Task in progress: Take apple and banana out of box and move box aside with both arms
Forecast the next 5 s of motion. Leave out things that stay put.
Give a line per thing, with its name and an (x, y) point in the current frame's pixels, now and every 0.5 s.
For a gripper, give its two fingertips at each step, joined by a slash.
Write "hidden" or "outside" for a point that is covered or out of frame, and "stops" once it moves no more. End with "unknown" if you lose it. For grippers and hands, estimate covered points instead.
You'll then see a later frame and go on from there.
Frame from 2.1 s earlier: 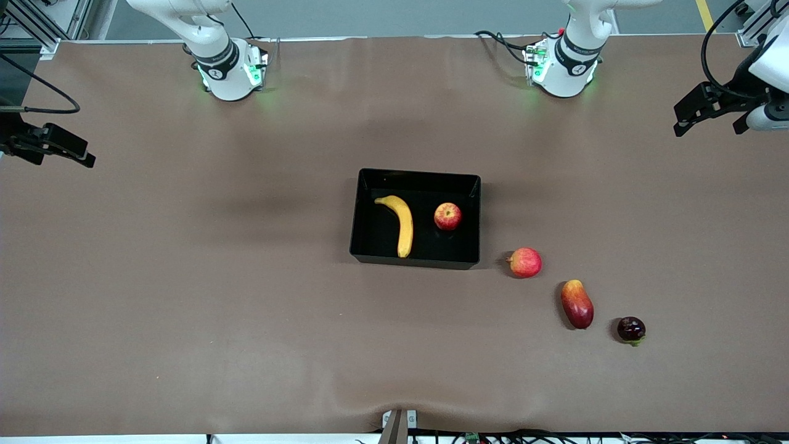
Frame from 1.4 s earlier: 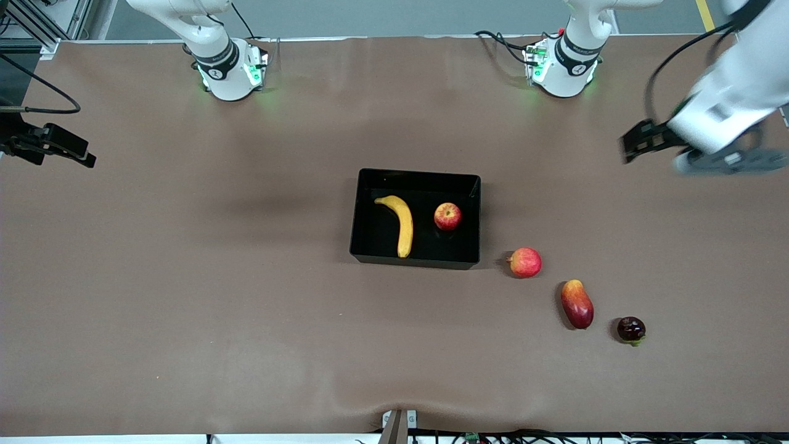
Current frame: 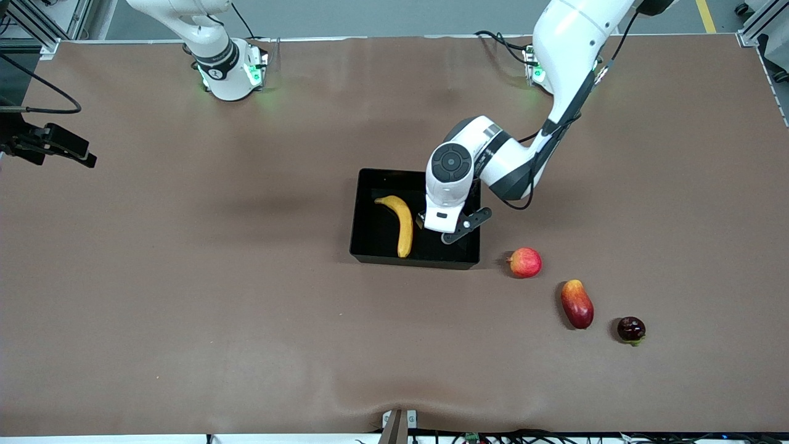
red apple: hidden hidden (482, 236) (518, 244) (579, 260) (630, 273) stops
robot's left gripper: (429, 223)/(457, 205) (436, 222)/(458, 207) (436, 230)/(459, 215) (547, 254)/(575, 241) (608, 262)/(635, 253) (615, 274)/(640, 266) (606, 274)/(640, 266) (537, 249)/(574, 244) (436, 224)/(471, 218) (392, 224)/(425, 221) (381, 226)/(412, 224)
robot's right gripper: (45, 161)/(93, 163) (48, 162)/(95, 165) (49, 163)/(96, 165) (83, 187)/(129, 187) (111, 202)/(157, 200) stops

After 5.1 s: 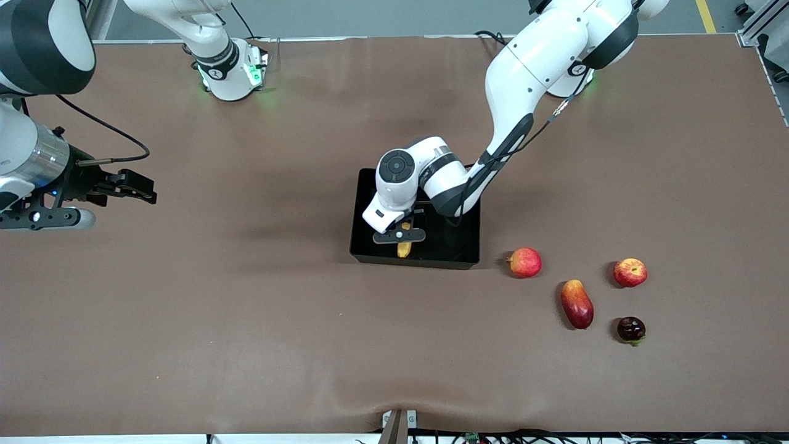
yellow banana: (398, 223) (391, 226) (395, 231) (454, 243) (544, 244) (587, 241) (589, 246) stops
black box: (415, 218) (416, 221) (418, 225) (419, 227) (419, 227) (419, 227) (419, 227) (419, 227) (419, 226) (392, 237) (327, 252)
robot's left gripper: (381, 226)/(412, 224) (386, 225)/(399, 225) (391, 232)/(404, 232) (442, 241)/(458, 240) (557, 244)/(573, 245) (596, 243)/(610, 243) (585, 248)/(598, 247) (584, 256)/(609, 254) (627, 255)/(670, 251) (684, 231)/(739, 224) (697, 183)/(758, 179)
robot's right gripper: (107, 201)/(153, 199) (110, 202)/(156, 200) (127, 208)/(171, 204) (143, 218)/(186, 214) (189, 233)/(229, 226) (254, 241)/(292, 232) (313, 244)/(348, 236) (343, 231)/(375, 227) (356, 234)/(368, 232) (348, 239)/(349, 239) (242, 261)/(243, 262)

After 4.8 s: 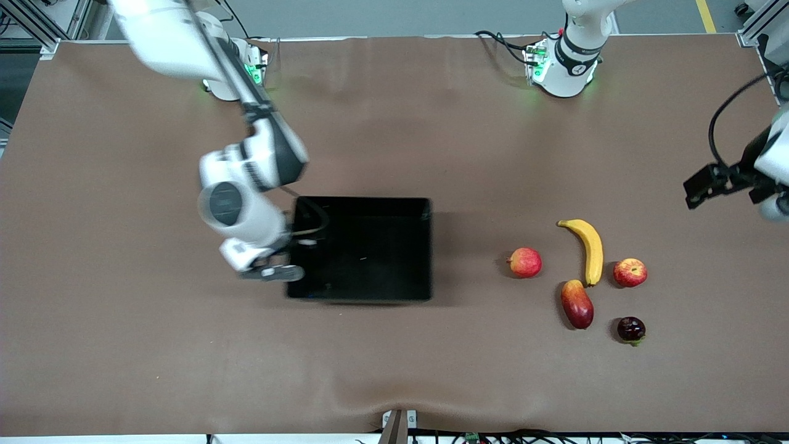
black box: (360, 249) (290, 254) (219, 260) (182, 263) stops
robot's left gripper: (691, 205)/(750, 200) (694, 161)/(754, 158) (683, 138)/(742, 135) (682, 140)/(739, 136) (676, 160)/(732, 157) (660, 165)/(714, 163) (670, 164)/(724, 161) (692, 161)/(744, 156) (691, 151)/(743, 146) (677, 141)/(730, 138) (684, 145)/(738, 142)
robot's right gripper: (300, 251)/(301, 251) (172, 268)/(173, 268) (130, 259)/(131, 259) (136, 263)/(137, 264) (131, 265)/(142, 266) (101, 275)/(136, 272) (114, 237)/(153, 237) (81, 182)/(127, 184) (54, 162)/(103, 163) (48, 152)/(97, 152) (44, 150)/(93, 150)

